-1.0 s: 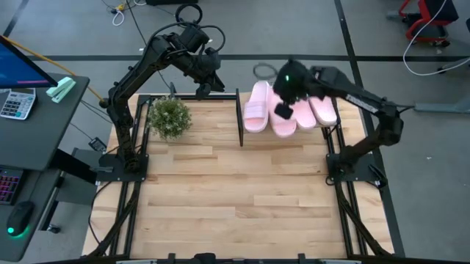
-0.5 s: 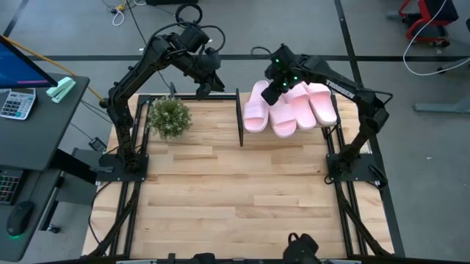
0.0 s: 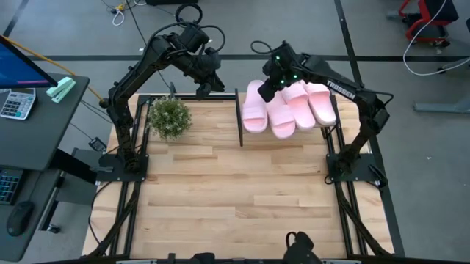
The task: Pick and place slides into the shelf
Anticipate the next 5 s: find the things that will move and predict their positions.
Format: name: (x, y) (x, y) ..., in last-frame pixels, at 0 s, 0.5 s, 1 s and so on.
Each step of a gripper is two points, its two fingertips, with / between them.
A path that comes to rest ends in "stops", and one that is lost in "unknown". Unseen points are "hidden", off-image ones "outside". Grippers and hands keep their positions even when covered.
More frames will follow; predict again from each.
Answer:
robot's left gripper: (224, 87)/(224, 91) (224, 87)/(224, 91) (224, 87)/(224, 91) (221, 96)/(221, 98) (245, 107)/(245, 107) (247, 123)/(247, 123) (216, 122)/(216, 122) (189, 121)/(189, 121) (173, 123)/(173, 123) (172, 126)/(172, 126) (176, 131)/(176, 131)
robot's right gripper: (261, 90)/(261, 90) (267, 89)/(267, 89) (260, 92)/(260, 92) (274, 94)/(274, 93) (290, 109)/(290, 108) (290, 120)/(290, 120) (283, 121)/(283, 121) (282, 123)/(282, 123) (283, 121)/(283, 121) (286, 124)/(286, 123) (295, 121)/(295, 121)

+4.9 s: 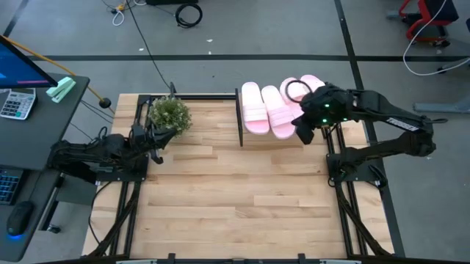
robot's right gripper: (291, 123)/(291, 123) (302, 129)/(302, 129) (291, 143)/(291, 143) (289, 154)/(289, 154) stops

